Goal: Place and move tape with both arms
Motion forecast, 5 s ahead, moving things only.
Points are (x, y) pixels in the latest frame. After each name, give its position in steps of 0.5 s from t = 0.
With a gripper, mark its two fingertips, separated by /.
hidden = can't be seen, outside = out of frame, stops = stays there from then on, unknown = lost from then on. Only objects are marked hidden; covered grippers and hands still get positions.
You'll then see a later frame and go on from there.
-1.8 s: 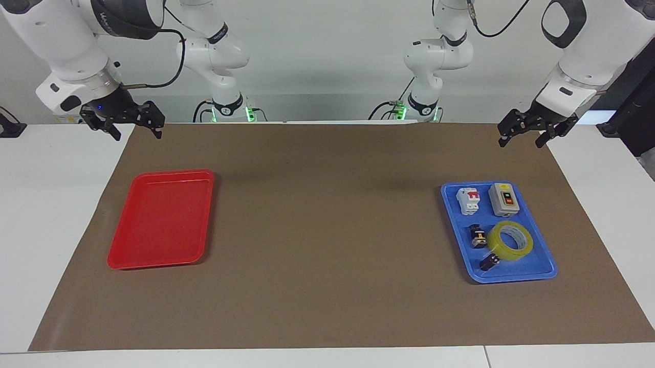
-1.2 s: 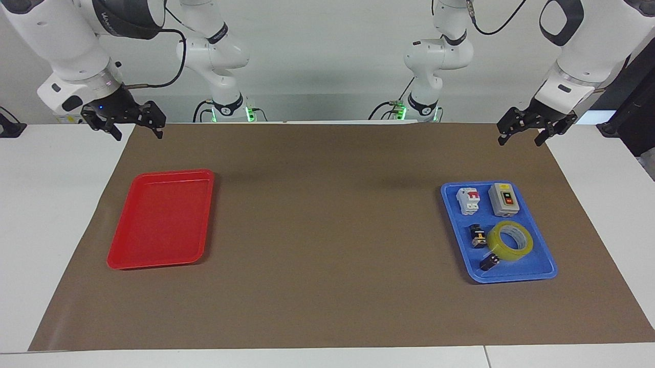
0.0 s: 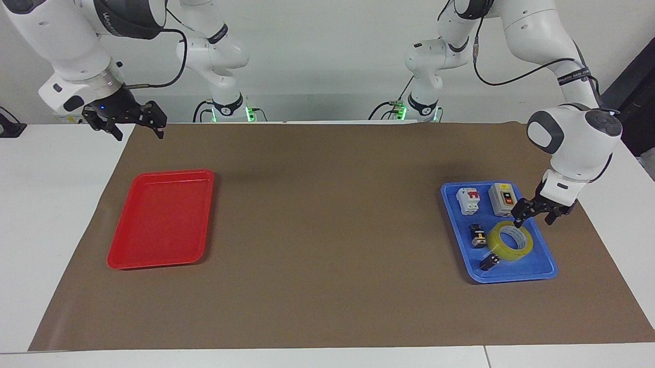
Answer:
yellow tape roll: (510, 240) (510, 240) (510, 240) (510, 240) (515, 236) (500, 225) (418, 217) (352, 213) (327, 214) stops
robot's left gripper: (519, 226)/(548, 223) (516, 236)/(541, 229) (513, 242)/(537, 234) (506, 240)/(525, 234) (524, 237)/(530, 235) (516, 224)/(522, 223) (423, 221)/(429, 220) (359, 213)/(366, 212) (334, 216)/(341, 216) (327, 213)/(348, 211) (375, 184)/(405, 178)
robot's right gripper: (122, 138)/(160, 136) (122, 138)/(160, 136) (122, 138)/(160, 136) (122, 138)/(160, 136) (122, 138)/(160, 136) (122, 138)/(160, 136) (122, 138)/(160, 136) (122, 138)/(160, 136) (122, 138)/(160, 136) (122, 138)/(160, 136) (146, 149)/(184, 144)

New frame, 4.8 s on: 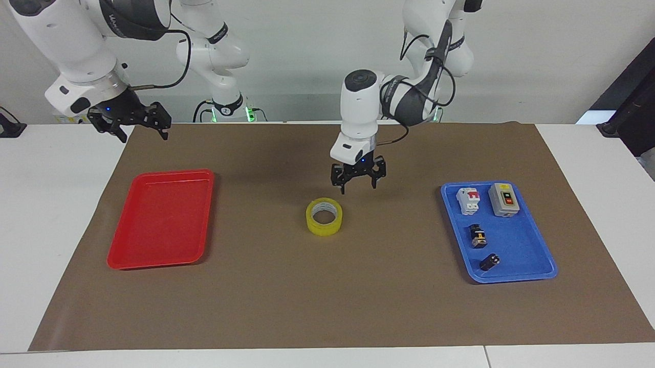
yellow tape roll: (323, 217) (323, 217) (323, 217) (322, 217) (289, 216) (234, 215) (168, 208) stops
robot's left gripper: (347, 192)/(376, 186) (425, 172)/(456, 168) (487, 149)/(520, 147) (501, 136)/(536, 135) (507, 135)/(541, 135) (505, 135)/(539, 135) (504, 135)/(539, 136) (504, 135)/(539, 136) (505, 133)/(540, 134) (506, 132)/(541, 133) (509, 131)/(544, 131)
robot's right gripper: (127, 140)/(165, 138) (209, 170)/(245, 166) (292, 212)/(322, 209) (296, 220)/(314, 219) (297, 216)/(303, 215) (210, 220)/(217, 218) (145, 214)/(152, 212) (146, 217)/(153, 215) (133, 215)/(157, 208) (98, 179)/(136, 170) (89, 135)/(130, 132)

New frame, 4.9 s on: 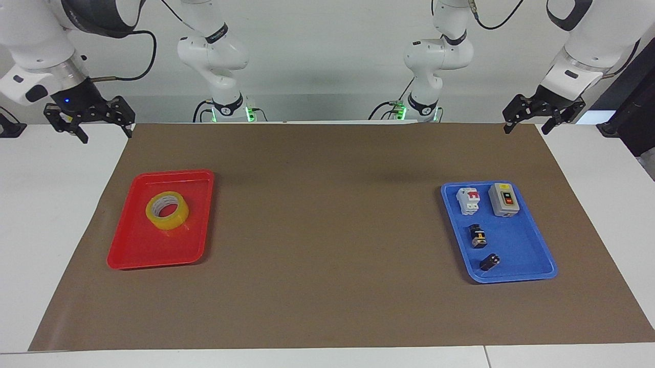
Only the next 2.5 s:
robot's right gripper: (87, 140)/(128, 135) (99, 137)/(139, 138) (100, 138)/(141, 138) (102, 139)/(142, 138) (111, 140)/(150, 139) (115, 141)/(154, 140)

